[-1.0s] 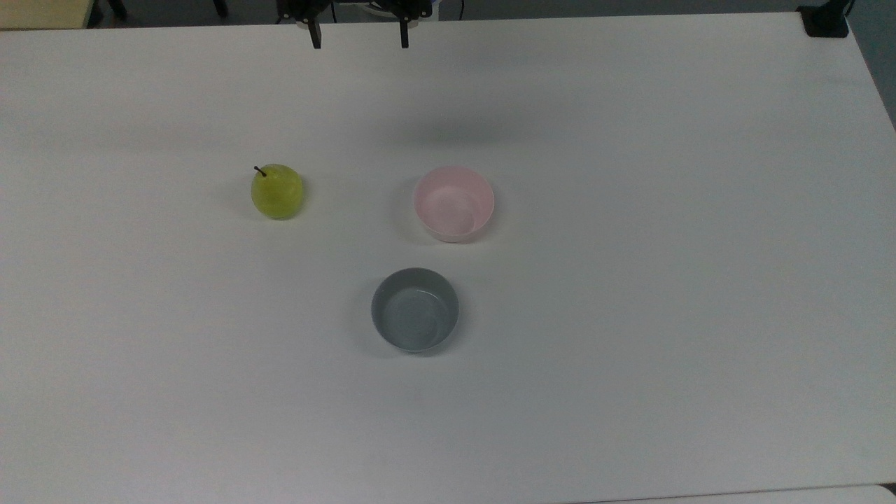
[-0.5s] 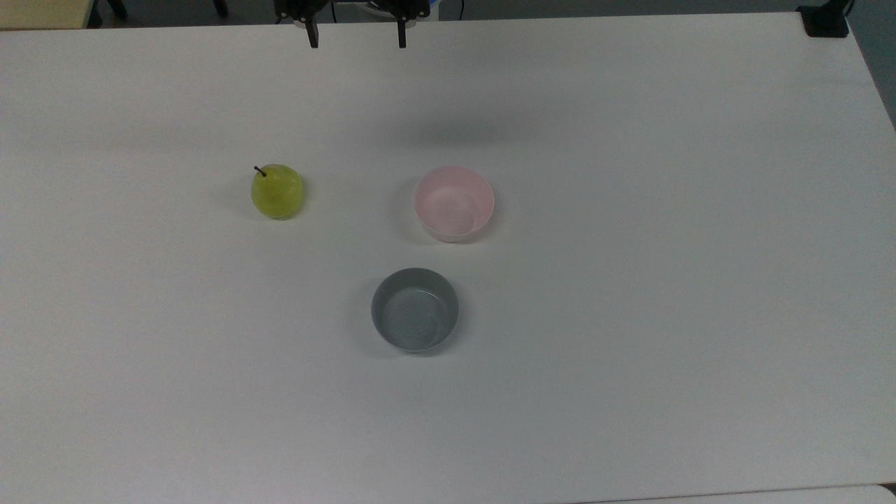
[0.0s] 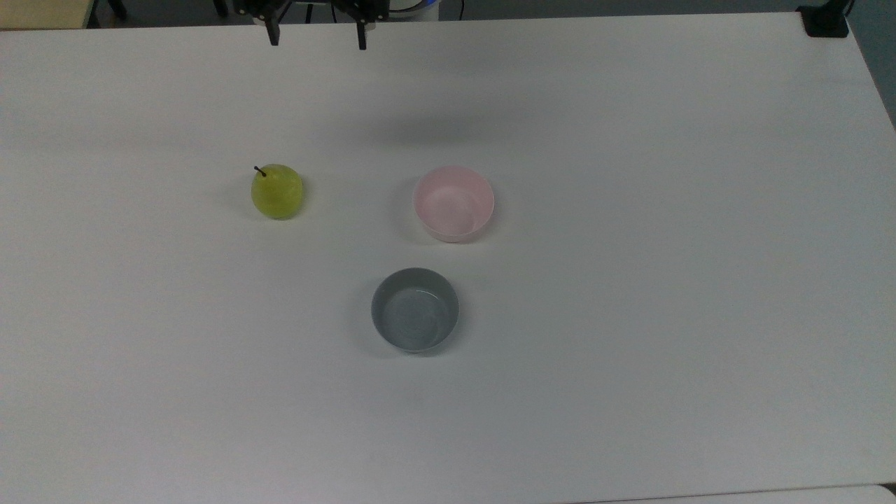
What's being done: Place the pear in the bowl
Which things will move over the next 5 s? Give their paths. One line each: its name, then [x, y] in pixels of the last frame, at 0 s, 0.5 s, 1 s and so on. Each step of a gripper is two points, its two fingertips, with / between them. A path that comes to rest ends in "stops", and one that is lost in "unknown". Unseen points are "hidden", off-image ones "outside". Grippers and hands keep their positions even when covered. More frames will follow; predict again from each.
green pear: [277, 192] [277, 192] [277, 192] [277, 192] [277, 192] [279, 194] [261, 171] [235, 114] [306, 110] [425, 122] [473, 138]
black robot gripper: [274, 45]/[363, 49] [210, 64]/[294, 63] [222, 116]/[299, 113] [228, 158]/[298, 156] [244, 189]/[309, 185] [251, 195]/[305, 191] [232, 173]/[291, 170] [200, 115]/[270, 114] [271, 112]/[341, 109] [391, 123]/[457, 119] [443, 141]/[504, 134]

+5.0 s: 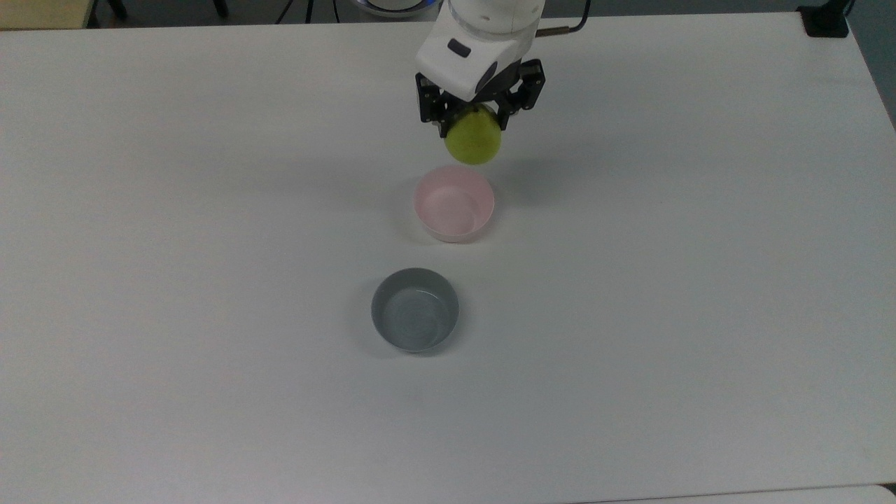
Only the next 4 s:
green pear: [473, 134] [472, 181] [462, 188] [450, 192] [448, 197] [451, 200] stops
black robot gripper: [442, 137]/[504, 130] [444, 184]/[500, 177] [434, 191]/[490, 184] [423, 194]/[478, 188] [421, 199]/[476, 193] [423, 200]/[480, 194] [418, 194]/[484, 188] [404, 162]/[474, 160] [347, 85]/[428, 92]

